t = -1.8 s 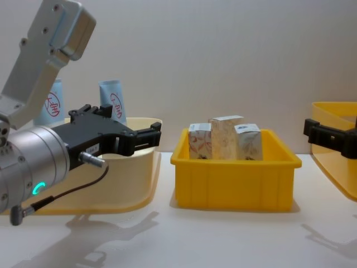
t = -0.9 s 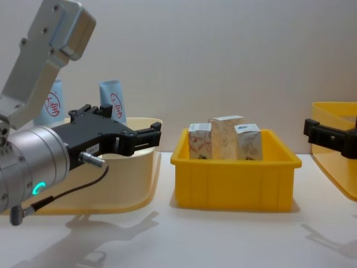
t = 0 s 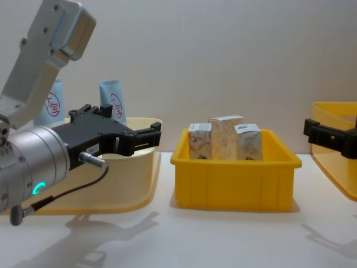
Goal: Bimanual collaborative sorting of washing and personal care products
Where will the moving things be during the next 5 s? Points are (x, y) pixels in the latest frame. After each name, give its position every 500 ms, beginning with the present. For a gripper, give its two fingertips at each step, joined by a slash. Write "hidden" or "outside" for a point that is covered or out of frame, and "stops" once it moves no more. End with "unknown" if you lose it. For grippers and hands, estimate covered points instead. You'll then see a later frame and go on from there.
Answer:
blue and white facial cleanser tube: (115, 136) (115, 136) (115, 136) (115, 136) (117, 136) (118, 136) (118, 136) (114, 136) (109, 137) (105, 131) (103, 106)
left gripper: (108, 113)/(157, 133) (99, 110)/(149, 128) (82, 113)/(134, 123) (79, 112)/(131, 114) (93, 111)/(144, 114) (97, 114)/(146, 117) (87, 120)/(136, 123) (90, 123)/(129, 125) (99, 124)/(122, 125) (101, 117)/(117, 117) (99, 90)/(115, 90)

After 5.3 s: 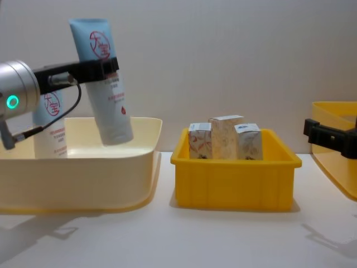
blue and white facial cleanser tube: (104, 82) (123, 58) (156, 66) (186, 93) (194, 105) (197, 109) stops
left gripper: (100, 66)/(115, 64) (119, 45)/(135, 40) (153, 51)/(170, 46) (185, 74)/(202, 72) (195, 85)/(212, 84) (198, 89)/(215, 88) stops
right gripper: (308, 127)/(356, 123) (308, 127)/(356, 123) (308, 127)/(356, 123) (308, 127)/(356, 122) (304, 126)/(353, 120) (289, 120)/(335, 112) (260, 121)/(299, 110) (233, 127)/(272, 114) (210, 133)/(253, 119) (186, 139)/(234, 124) (173, 139)/(216, 125)

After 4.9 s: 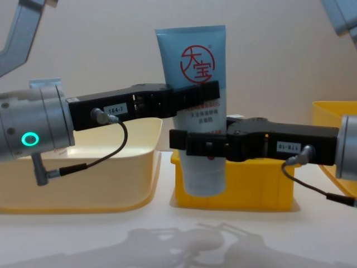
blue and white facial cleanser tube: (199, 110) (197, 111) (196, 110) (201, 109) (232, 102) (287, 81) (336, 38) (356, 3) hidden hidden hidden
left gripper: (199, 90)/(216, 89) (199, 89)/(216, 89) (197, 88)/(223, 90) (193, 87)/(228, 91) stops
right gripper: (173, 139)/(221, 125) (172, 137)/(194, 129) (171, 136)/(189, 129) (177, 134)/(194, 128) (209, 126)/(225, 120) (262, 104)/(277, 101) (315, 62)/(330, 63) (355, 23)/(356, 27) outside outside outside

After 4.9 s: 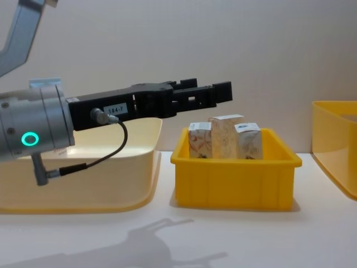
left gripper: (193, 87)/(229, 91) (193, 87)/(229, 91) (193, 87)/(229, 91) (193, 87)/(229, 91) (193, 87)/(229, 91) (193, 87)/(229, 91) (192, 89)/(228, 93) (182, 99)/(220, 107) (163, 108)/(205, 121) (143, 115)/(188, 131) (119, 114)/(167, 133)
right gripper: outside outside outside outside outside outside outside (353, 70)/(356, 71) (326, 105)/(356, 102) (308, 127)/(356, 123) (301, 124)/(350, 117)

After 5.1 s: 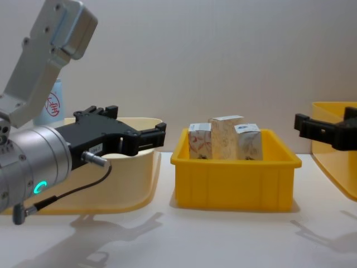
white patterned carton with blue logo: (249, 159) (249, 159) (249, 159) (249, 159) (249, 159) (250, 159) (251, 160) (254, 142) (275, 111) (308, 74) (339, 53)
right gripper: (298, 122)/(348, 115) (276, 125)/(322, 116) (260, 132)/(305, 122) (244, 139)/(287, 129) (228, 146)/(270, 135) (230, 147)/(267, 137) (237, 146)/(257, 139) (242, 127)/(257, 122) (263, 96)/(280, 93) (297, 60)/(315, 57) (330, 38)/(344, 37)

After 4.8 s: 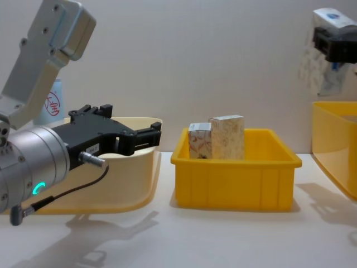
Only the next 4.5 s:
white patterned carton with blue logo: (327, 52) (355, 54) hidden hidden hidden hidden hidden hidden hidden hidden
right gripper: (317, 38)/(336, 36) (350, 39)/(356, 38) outside outside outside (355, 85)/(356, 85) (351, 86)/(356, 85) (341, 84)/(356, 83) (329, 81)/(356, 80) (320, 79)/(356, 77)

